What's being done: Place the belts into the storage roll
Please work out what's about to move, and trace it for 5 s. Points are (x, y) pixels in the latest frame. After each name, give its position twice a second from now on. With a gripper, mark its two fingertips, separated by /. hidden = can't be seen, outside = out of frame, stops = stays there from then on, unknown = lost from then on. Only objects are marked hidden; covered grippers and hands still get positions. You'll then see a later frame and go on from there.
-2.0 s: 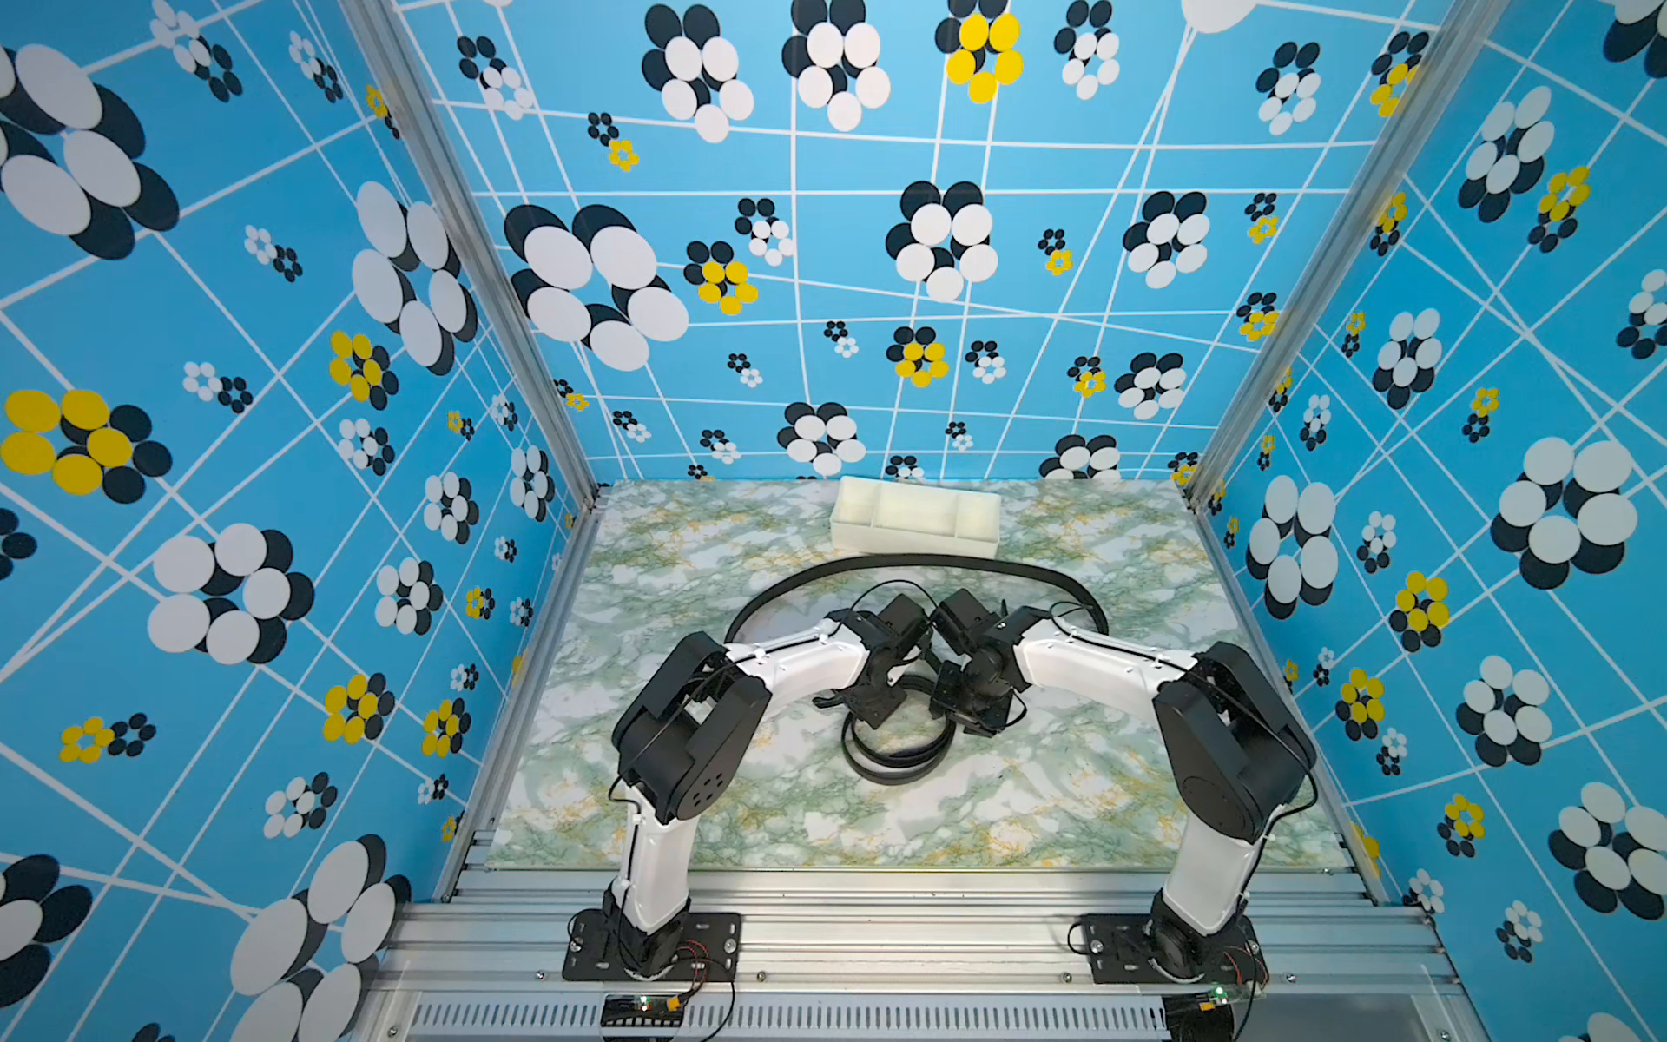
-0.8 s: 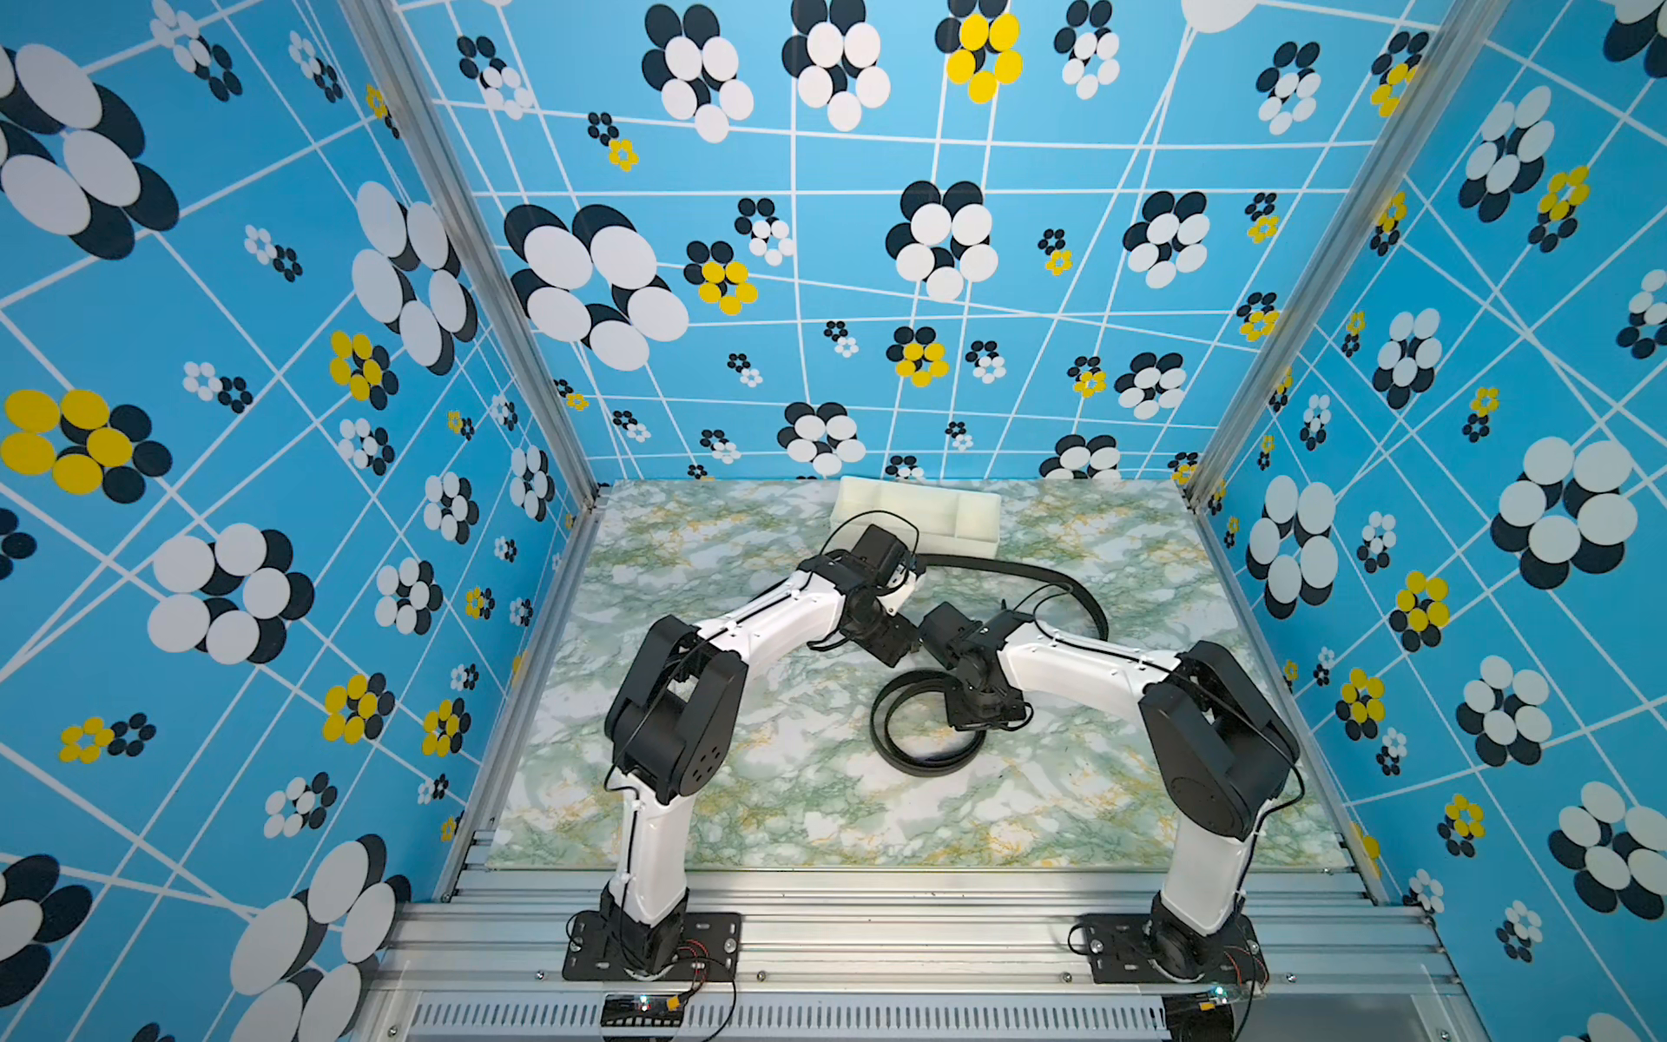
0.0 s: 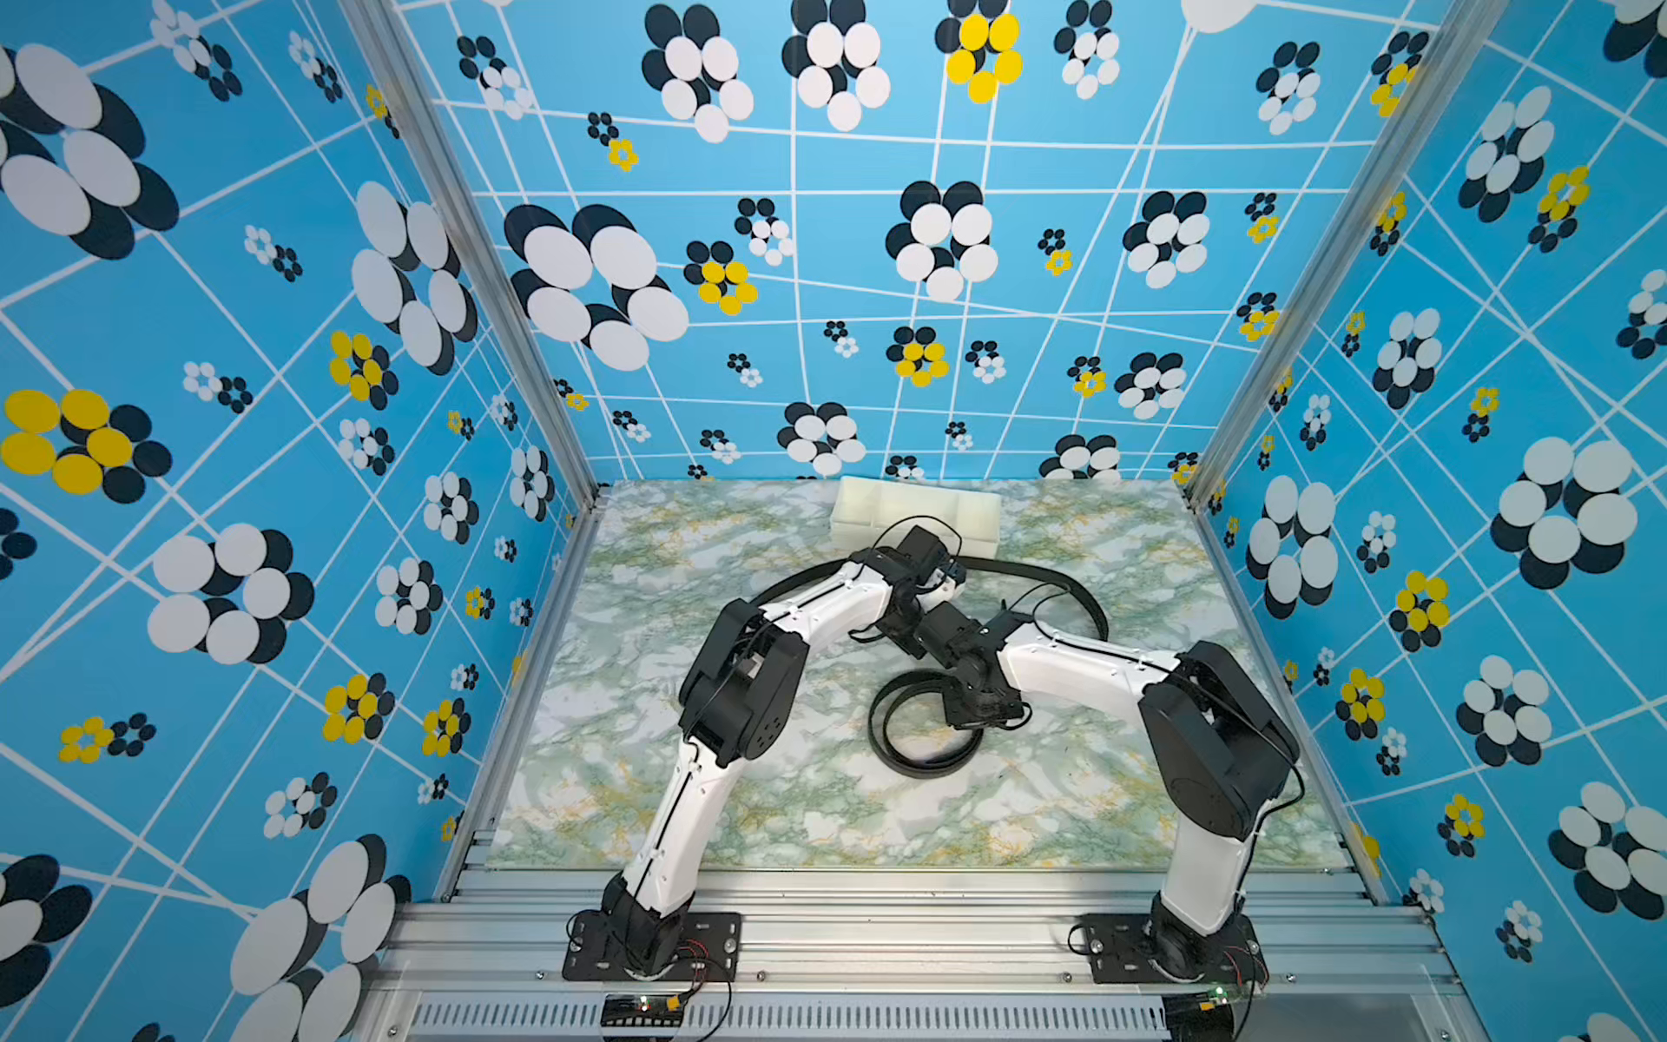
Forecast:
black belt: (925, 711) (935, 709) (938, 711) (938, 708) (938, 704) (938, 701) (922, 693) (920, 672) stops
robot's left gripper: (923, 643)/(925, 644) (861, 646)/(867, 650) (820, 669)/(827, 673) (803, 674)/(810, 677) (800, 687)/(807, 690) (773, 686)/(781, 687) (745, 682)/(753, 683) (785, 744)/(794, 747) (847, 795)/(856, 800) (949, 763)/(961, 769) (951, 750)/(996, 772)
robot's right gripper: (972, 718)/(981, 717) (981, 722)/(1000, 722) (992, 721)/(1008, 724) (1001, 720)/(1018, 726) (1017, 719)/(1035, 728) (1020, 719)/(1040, 730) (1019, 717)/(1034, 726) (994, 683)/(1006, 694) (944, 644)/(955, 654) (939, 658)/(950, 666) (938, 660)/(949, 668)

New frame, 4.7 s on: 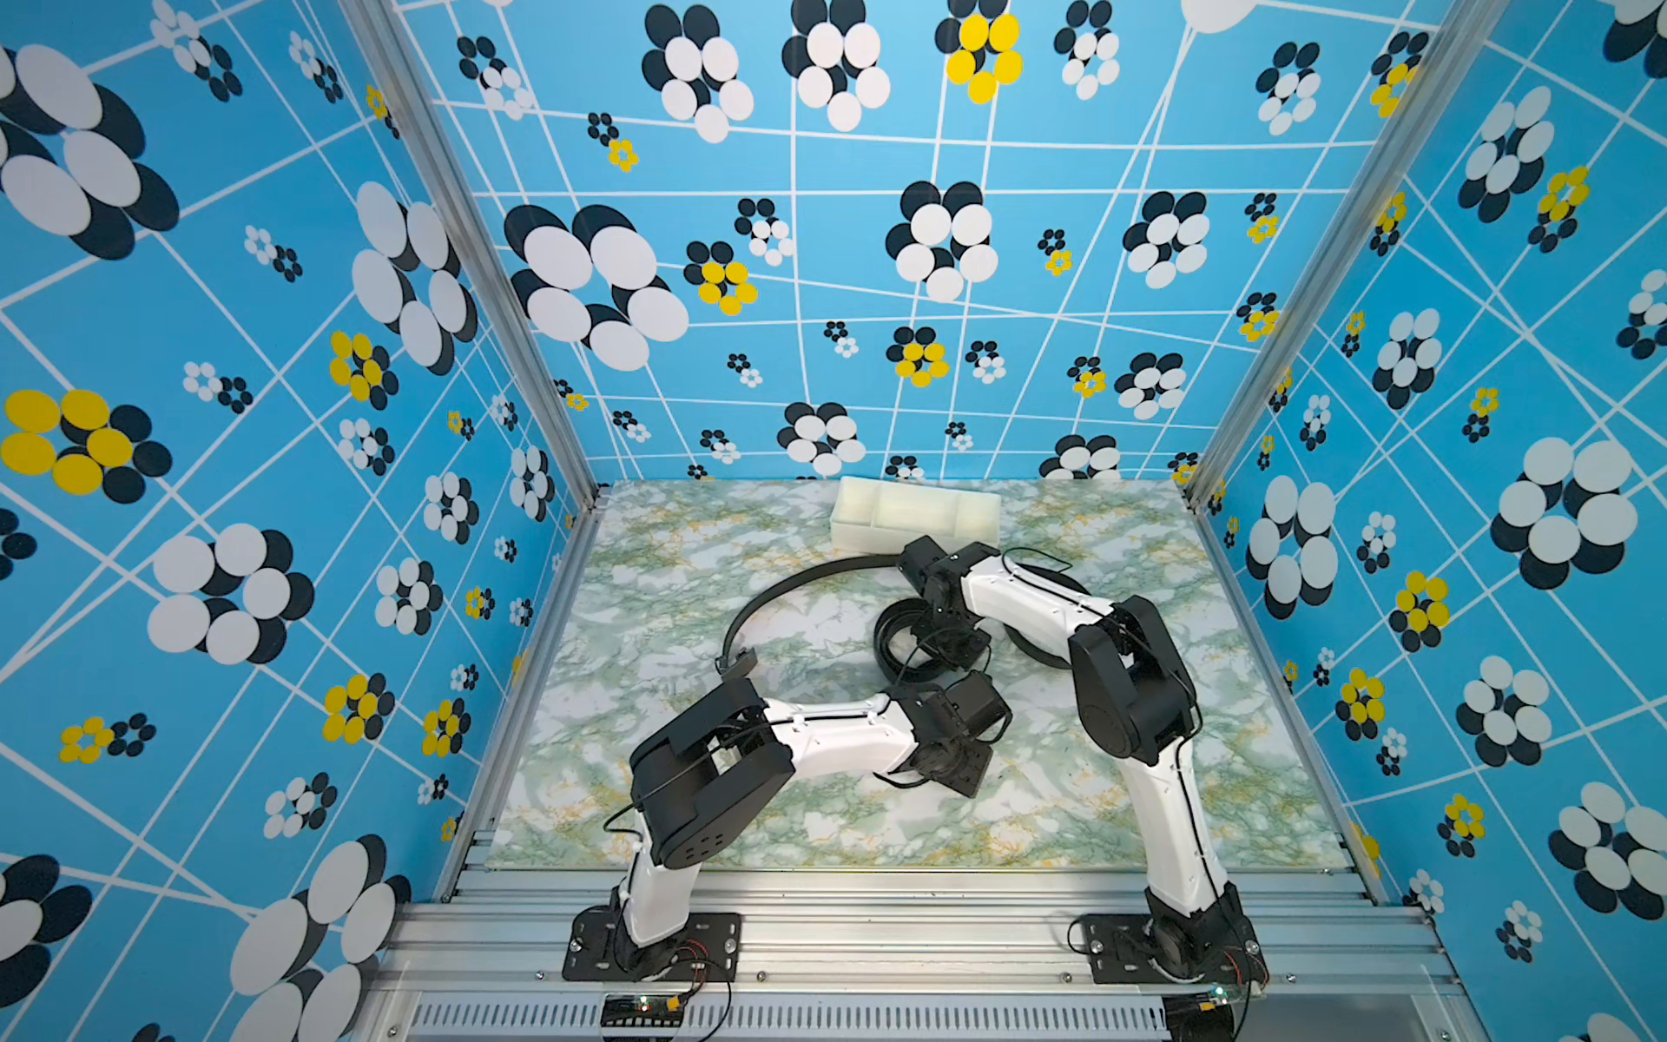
black belt: (914, 662) (914, 662) (914, 662) (913, 662) (909, 662) (901, 660) (895, 659) (893, 659) (893, 669) (886, 676) (874, 683)
robot's left gripper: (949, 761)/(979, 776) (947, 735)/(992, 756) (816, 641)/(856, 645) (856, 602)/(892, 610) (870, 597)/(903, 607) (867, 617)/(888, 625) (865, 619)/(871, 622) (866, 620)/(871, 623) (868, 629)/(873, 634) (869, 640)/(873, 646) (851, 639)/(854, 645)
robot's right gripper: (939, 660)/(950, 667) (938, 661)/(949, 668) (935, 661)/(946, 668) (935, 661)/(944, 670) (919, 665)/(924, 676) (904, 661)/(908, 672) (892, 642)/(911, 671) (904, 633)/(941, 640) (885, 698)/(905, 678) (887, 715)/(904, 689) (868, 722)/(897, 672)

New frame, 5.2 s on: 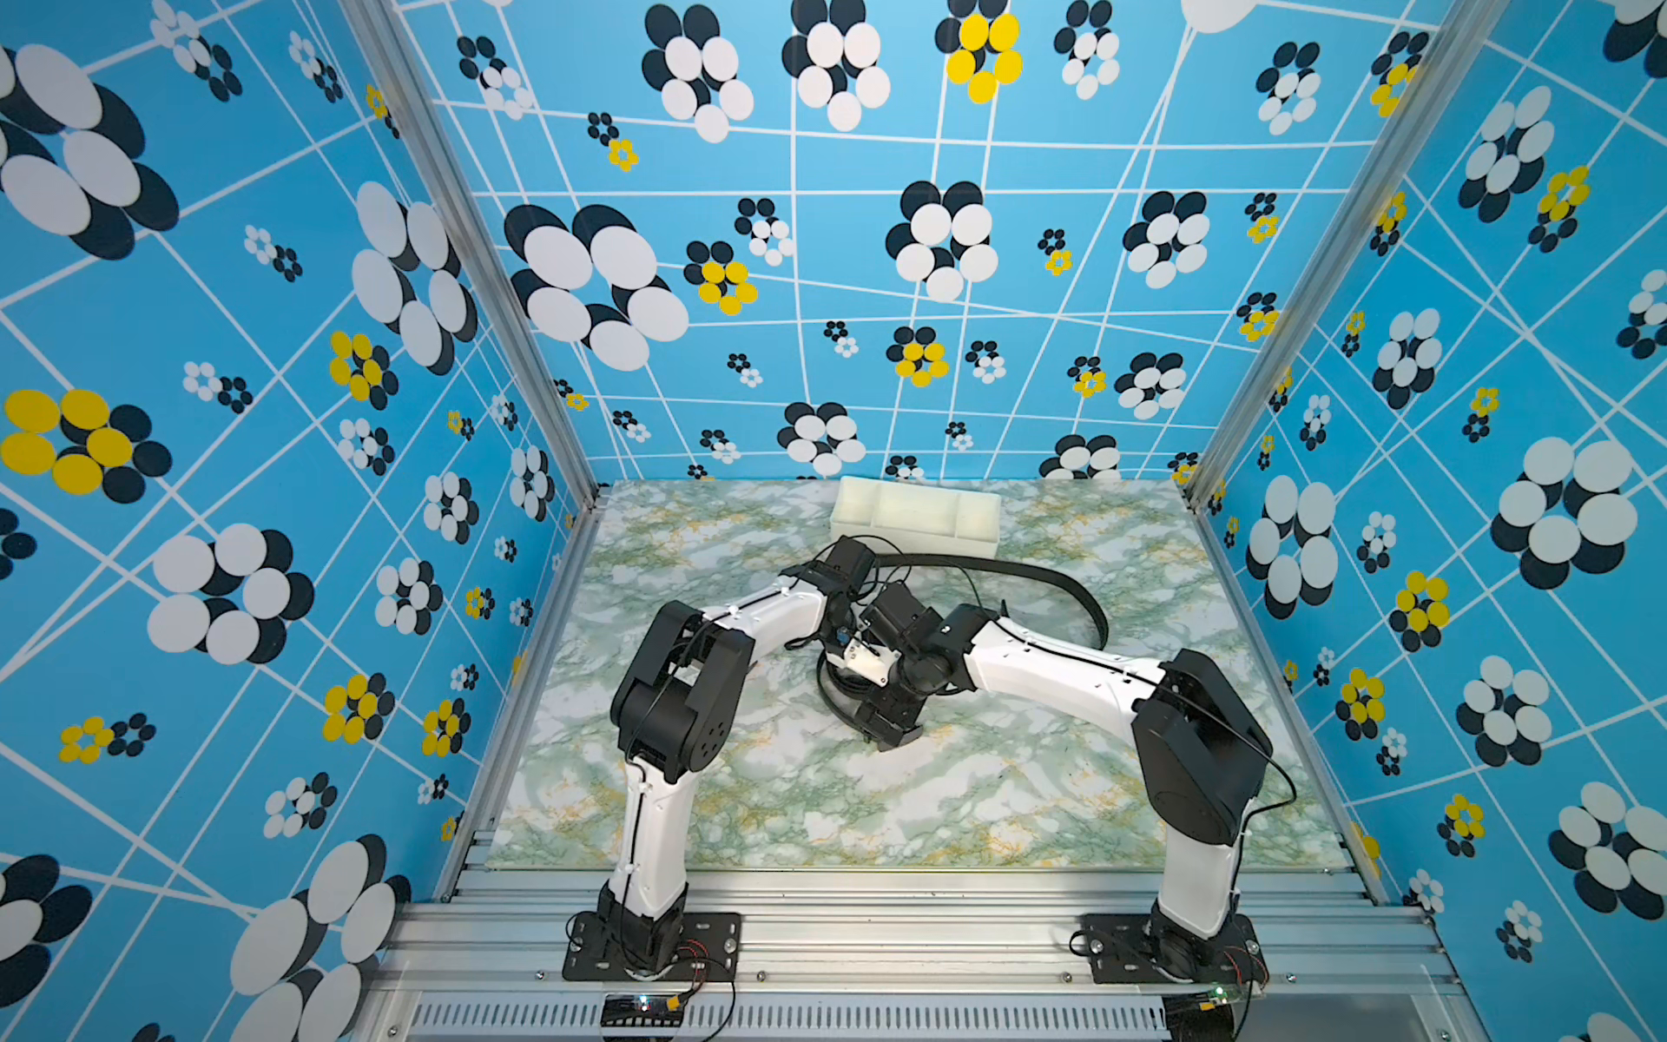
black belt: (870, 685) (867, 690) (867, 692) (875, 696) (886, 699) (901, 709) (909, 727) (891, 701) (865, 568) (855, 482) (845, 465)
robot's left gripper: (851, 641)/(855, 647) (853, 643)/(856, 649) (853, 644)/(856, 650) (854, 647)/(857, 654) (862, 660)/(865, 667) (874, 672)/(877, 679) (886, 661)/(905, 683) (822, 585)/(851, 585) (799, 620)/(825, 613) (787, 667)/(813, 661) (784, 692)/(809, 687)
robot's right gripper: (863, 730)/(891, 677) (843, 725)/(870, 671) (837, 729)/(852, 690) (850, 725)/(860, 694) (872, 734)/(878, 707) (885, 737)/(887, 726) (887, 764)/(888, 753) (881, 727)/(884, 718) (848, 576)/(852, 572) (831, 467)/(835, 464) (835, 467)/(839, 464)

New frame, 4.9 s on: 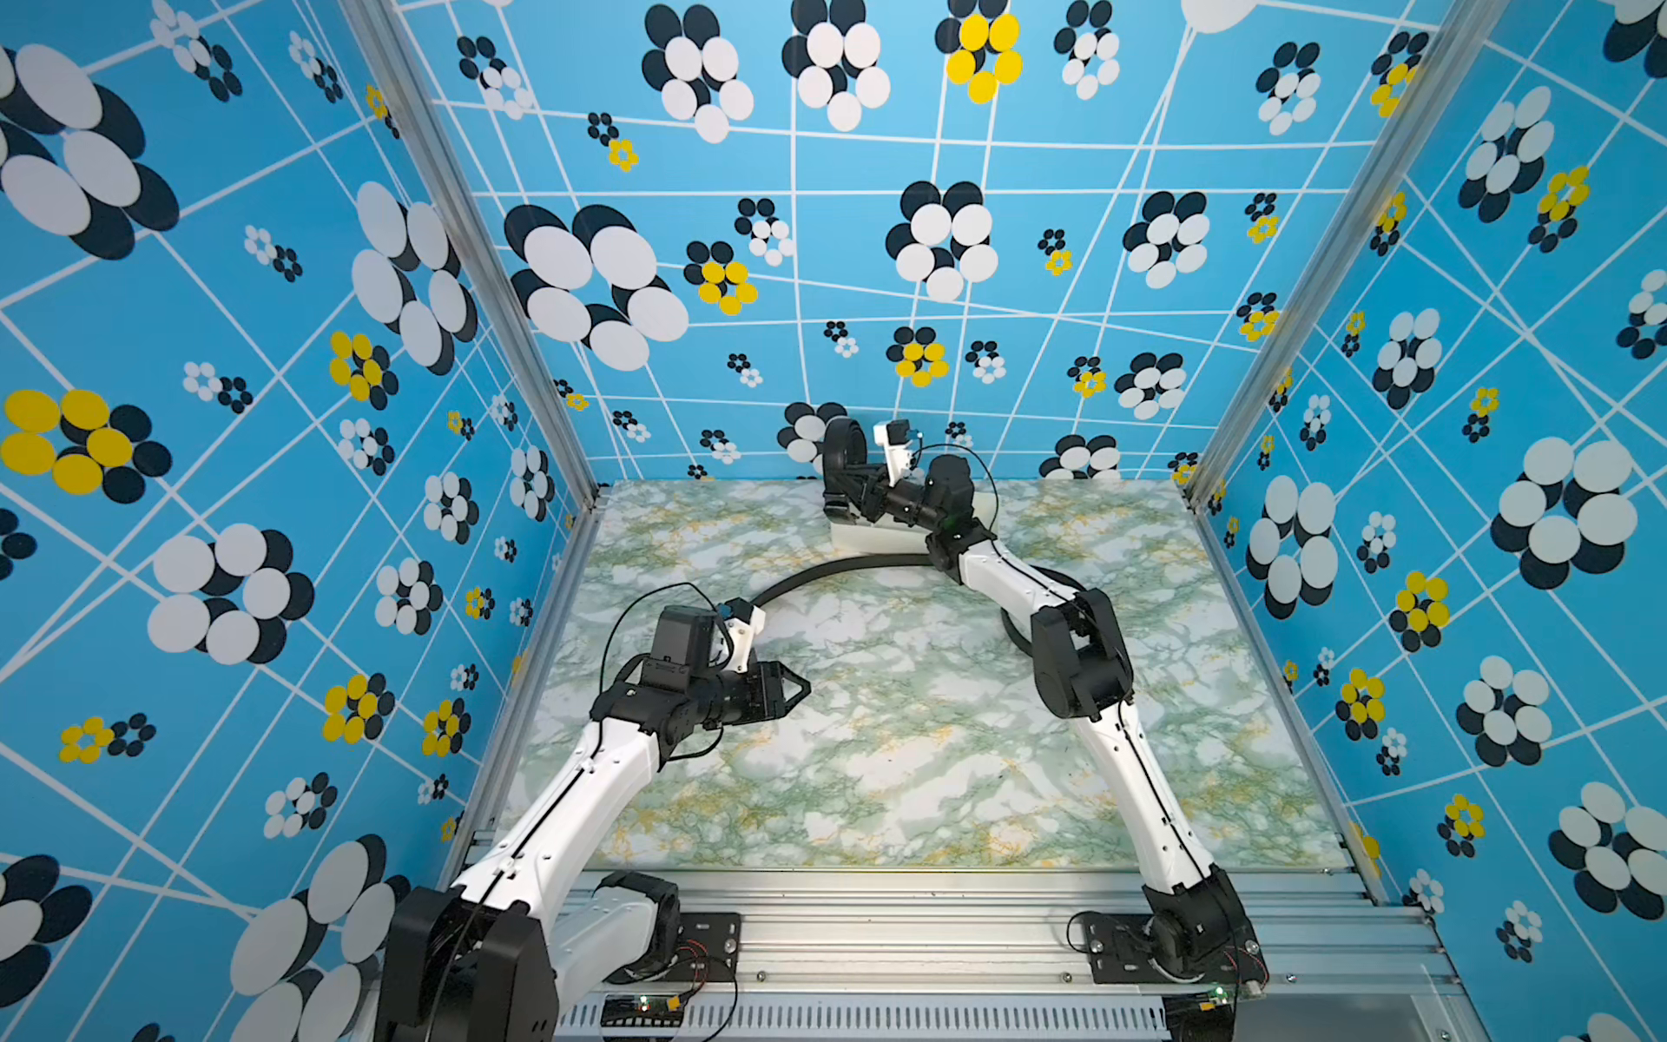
black belt: (844, 466) (851, 461) (852, 480) (851, 485) (849, 465) (851, 476) (852, 487) (855, 503) stops
robot's left gripper: (784, 693)/(809, 687) (786, 696)/(811, 692) (784, 708)/(809, 704) (785, 708)/(810, 704) (785, 710)/(810, 706) (785, 715)/(810, 711) (778, 633)/(802, 626) (798, 488)/(820, 479) (828, 507)/(845, 494) (853, 495)/(860, 485) (860, 493)/(862, 490)
robot's right gripper: (831, 469)/(835, 466) (838, 462)/(842, 458) (838, 498)/(842, 494) (837, 485)/(841, 482) (837, 467)/(841, 462) (842, 489)/(846, 485) (840, 500)/(843, 496) (847, 521)/(850, 517) stops

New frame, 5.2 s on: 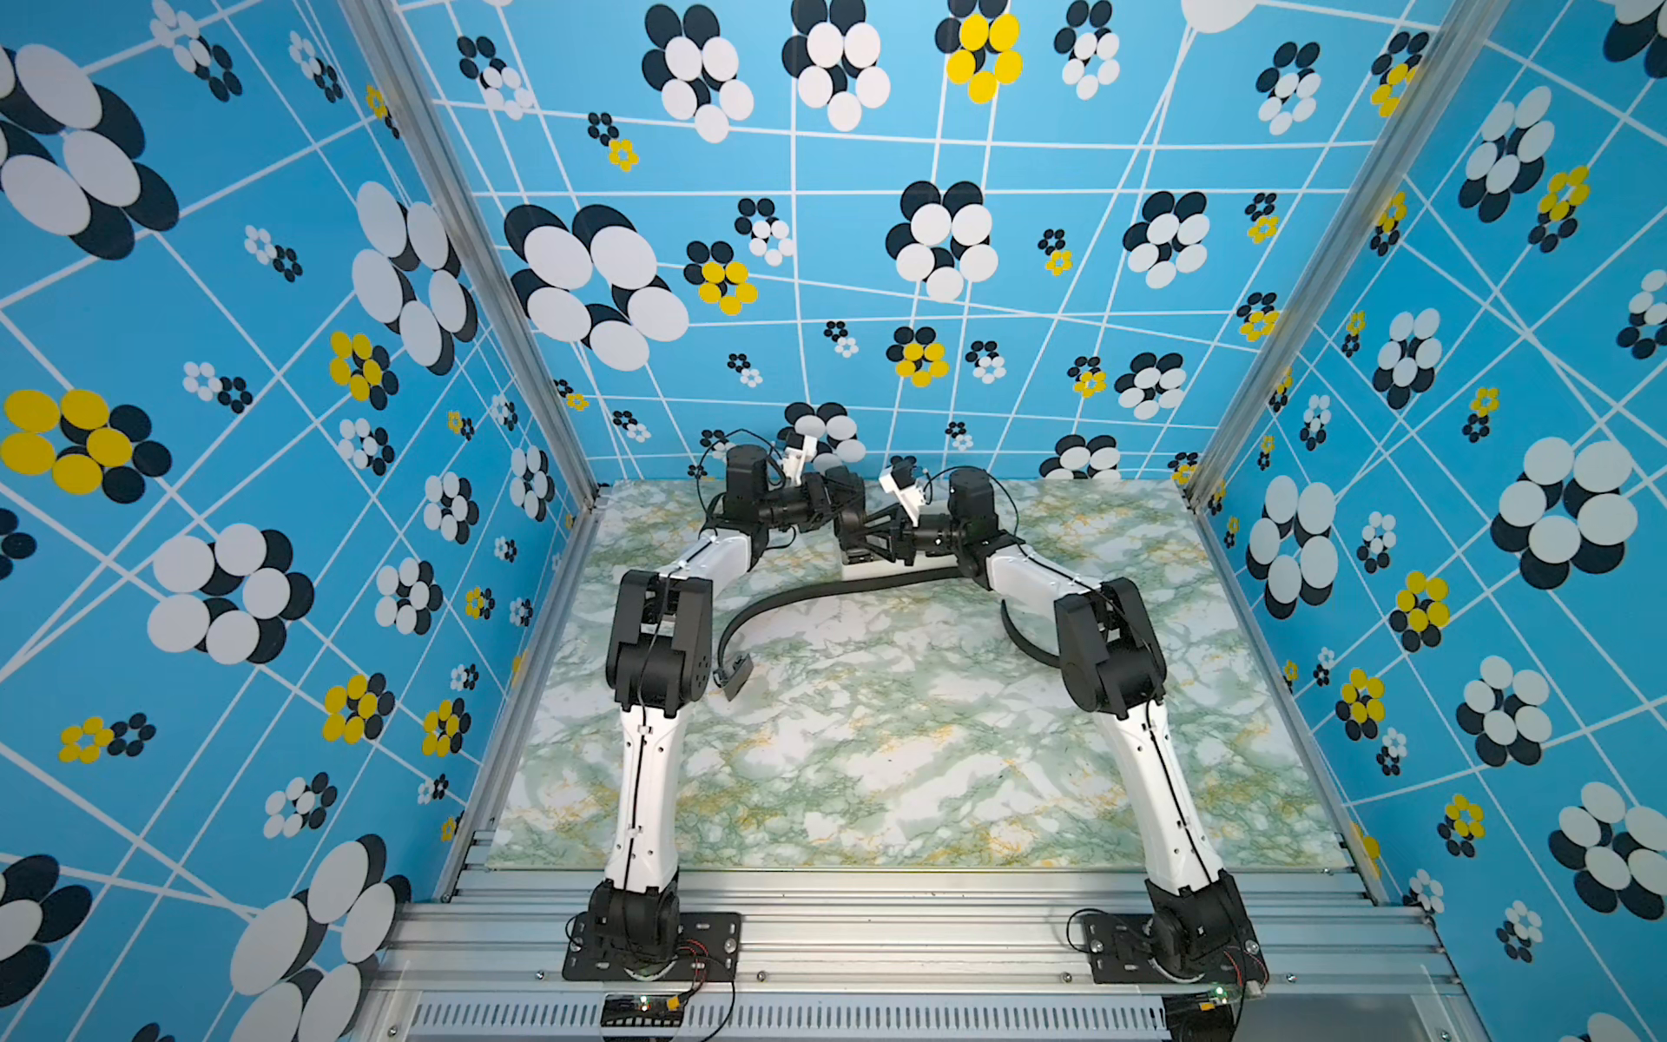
robot's left gripper: (861, 495)/(864, 492) (869, 501)/(872, 498) (876, 505)/(878, 503) (868, 520)/(870, 518) (859, 535)/(867, 527) (853, 539)/(864, 528) (841, 547)/(863, 525) (836, 543)/(859, 519) (776, 556)/(809, 533) (755, 672)/(813, 664) (735, 693)/(797, 695)
robot's right gripper: (850, 535)/(854, 524) (853, 546)/(861, 529) (863, 532)/(871, 515) (865, 507)/(875, 494) (870, 474)/(881, 471) (864, 489)/(877, 488) (864, 490)/(877, 489) (867, 483)/(880, 481) (918, 462)/(938, 467) (990, 595)/(1020, 591) (1013, 649)/(1039, 640)

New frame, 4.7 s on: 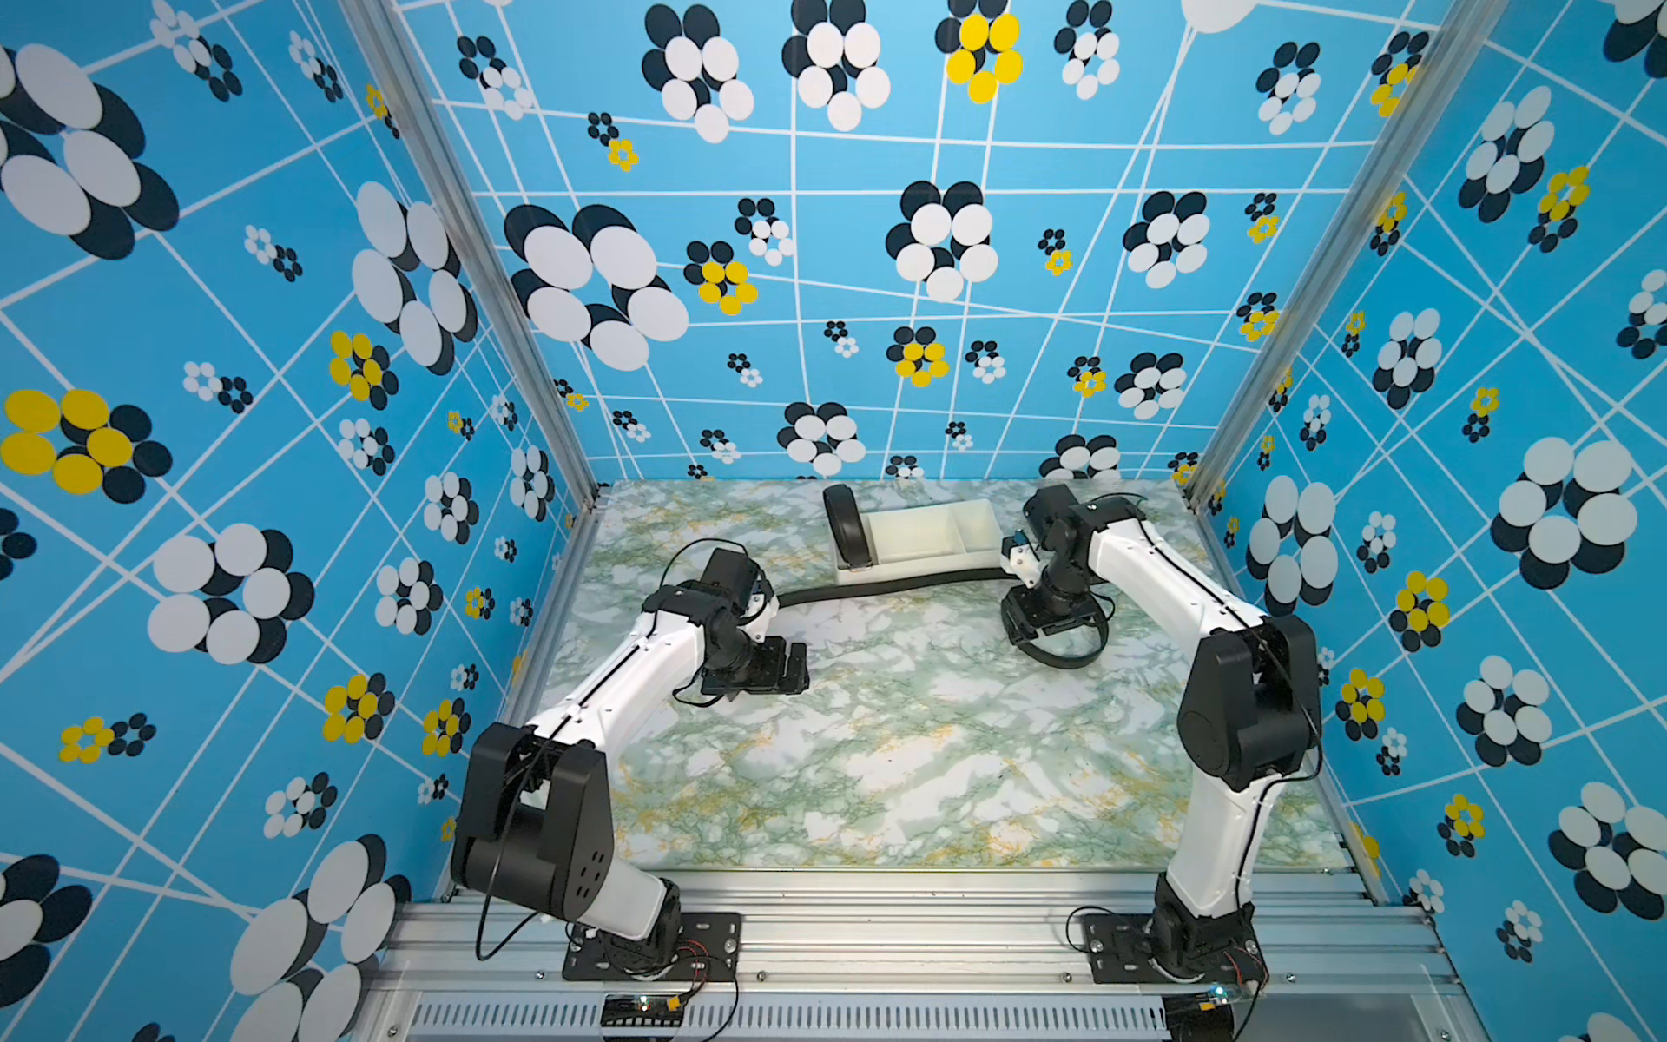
black belt: (930, 610) (930, 611) (930, 612) (930, 612) (930, 615) (927, 620) (927, 623) (945, 655) (962, 681) (976, 695) (981, 700)
robot's left gripper: (747, 686)/(807, 684) (724, 694)/(785, 695) (705, 690)/(766, 679) (713, 642)/(746, 636) (726, 643)/(736, 642) (733, 667)/(738, 667) (739, 678)/(743, 678) (789, 767)/(793, 767) (877, 781)/(882, 780) (932, 790)/(968, 785) (901, 660)/(939, 662)
robot's right gripper: (1013, 640)/(1044, 631) (1016, 653)/(1029, 648) (1024, 680)/(1028, 679) (1021, 673)/(1024, 672) (1012, 674)/(1031, 667) (996, 632)/(1024, 623) (1013, 644)/(1014, 643) (1021, 659)/(1023, 659) (968, 632)/(969, 633) (961, 652)/(961, 653) (995, 665)/(996, 665)

